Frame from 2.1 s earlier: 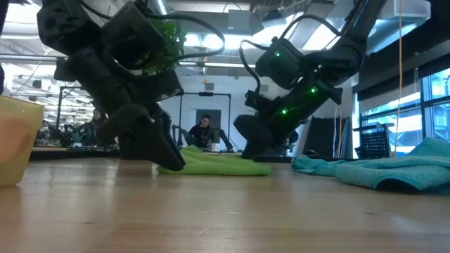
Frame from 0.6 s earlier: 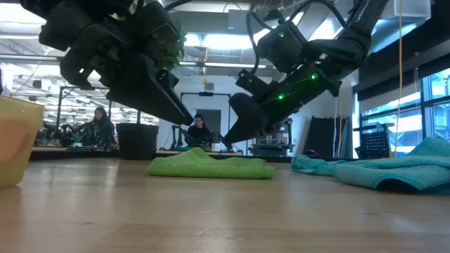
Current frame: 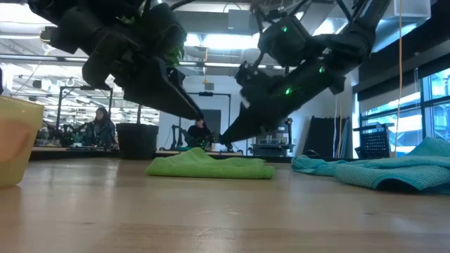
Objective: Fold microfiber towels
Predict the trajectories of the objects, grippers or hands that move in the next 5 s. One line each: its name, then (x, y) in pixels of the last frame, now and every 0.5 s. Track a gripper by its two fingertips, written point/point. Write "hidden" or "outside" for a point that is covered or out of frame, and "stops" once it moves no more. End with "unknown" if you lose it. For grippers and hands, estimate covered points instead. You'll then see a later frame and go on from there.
robot's left gripper: (201, 116)/(195, 117) (188, 131)/(174, 133) (166, 139)/(145, 146) (166, 151)/(145, 161) (146, 137)/(115, 143) (188, 110)/(170, 115) (181, 153)/(164, 159) (174, 159)/(157, 168) (177, 156)/(157, 169) (173, 159)/(153, 171) (167, 164)/(146, 177)
robot's right gripper: (219, 140)/(220, 141) (245, 118)/(244, 120) (268, 135)/(255, 128) (281, 181)/(270, 164) (279, 180)/(269, 163) (270, 171)/(260, 154) (267, 170)/(259, 155) (265, 183)/(257, 164) stops

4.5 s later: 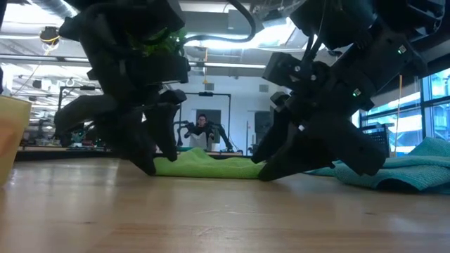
green microfiber towel: (210, 166) (209, 166) (209, 166) (208, 166) (208, 165) (205, 164) (201, 162) (195, 160) (190, 147) (176, 144) (167, 139)
robot's left gripper: (173, 159)/(153, 171) (167, 164)/(146, 177) (166, 169)/(145, 182) (164, 170)/(152, 178) (162, 172)/(158, 175) (156, 175)/(156, 175) (146, 172)/(146, 172) (138, 154)/(138, 154) (135, 127)/(135, 127) (125, 122)/(125, 122) (97, 109)/(97, 109)
robot's right gripper: (263, 183)/(255, 165) (264, 184)/(256, 167) (264, 185)/(257, 167) (264, 182)/(258, 169) (261, 181)/(258, 176) (255, 174)/(255, 173) (254, 170)/(254, 169) (246, 158)/(245, 157) (232, 133)/(232, 133) (212, 120)/(212, 120) (223, 108)/(223, 108)

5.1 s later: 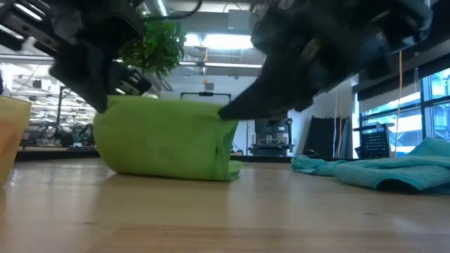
green microfiber towel: (166, 138) (174, 140) (171, 142) (168, 147) (178, 157) (171, 151) (155, 128) (150, 132) (151, 153) (149, 158) (149, 158)
robot's left gripper: (106, 111)/(106, 111) (140, 123)/(140, 123) (97, 87)/(97, 87) (137, 121)/(137, 121) (147, 152)/(147, 152) (126, 135)/(126, 135) (114, 83)/(114, 83) (112, 87)/(112, 87) (128, 140)/(128, 140) (128, 152)/(128, 152) (130, 153)/(129, 151)
robot's right gripper: (221, 116)/(221, 116) (219, 131)/(219, 131) (224, 106)/(224, 107) (221, 137)/(221, 137) (228, 148)/(228, 148) (231, 145)/(231, 145) (213, 120)/(213, 120) (207, 114)/(207, 114) (211, 146)/(211, 146) (192, 144)/(197, 148) (195, 125)/(201, 129)

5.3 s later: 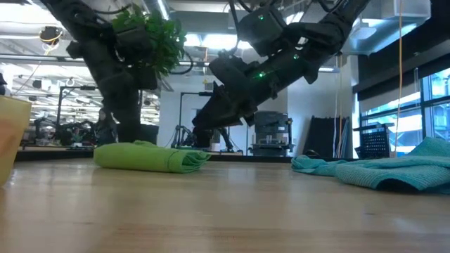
robot's left gripper: (141, 138)/(141, 137) (157, 120)/(155, 117) (162, 87)/(158, 83) (154, 121)/(153, 120) (147, 149)/(148, 148) (146, 150)/(147, 150) (149, 147)/(150, 146) (157, 128)/(157, 126) (160, 121)/(159, 118) (160, 120)/(158, 118) (161, 106)/(158, 103)
robot's right gripper: (194, 122)/(200, 127) (188, 113)/(193, 117) (176, 84)/(181, 90) (179, 113)/(184, 117) (184, 130)/(188, 132) (186, 133)/(190, 135) (186, 134)/(190, 136) (187, 135)/(191, 137) (186, 135)/(191, 137) (186, 134)/(190, 136) (172, 97)/(176, 101)

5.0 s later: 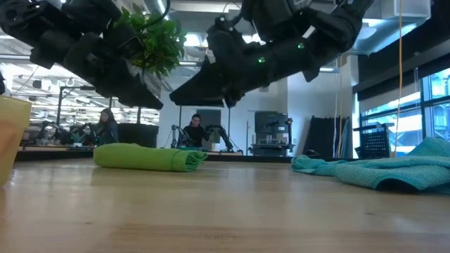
green microfiber towel: (150, 158) (150, 158) (149, 158) (148, 158) (150, 158) (156, 157) (157, 154) (154, 149) (152, 146) stops
robot's left gripper: (161, 106)/(158, 103) (154, 107)/(152, 105) (143, 69)/(137, 65) (136, 63)/(130, 60) (135, 64)/(130, 59) (133, 62)/(127, 58) (127, 88)/(114, 87) (129, 118)/(115, 124) (129, 128)/(117, 136) (129, 141)/(115, 153) (127, 142)/(118, 152)
robot's right gripper: (172, 97)/(176, 101) (163, 119)/(174, 119) (154, 154)/(166, 144) (157, 168)/(169, 156) (166, 172)/(176, 160) (176, 167)/(177, 167) (172, 153)/(173, 153) (171, 142)/(172, 142) (170, 138)/(171, 138) stops

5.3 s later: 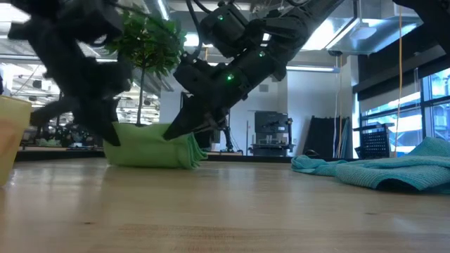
green microfiber towel: (154, 145) (105, 83) (49, 14) (21, 15) hidden hidden hidden hidden hidden hidden hidden
robot's left gripper: (120, 144)/(119, 144) (74, 68)/(74, 68) outside outside stops
robot's right gripper: (167, 136)/(168, 137) (123, 62)/(124, 64) outside outside outside outside outside outside outside outside outside/(20, 1)

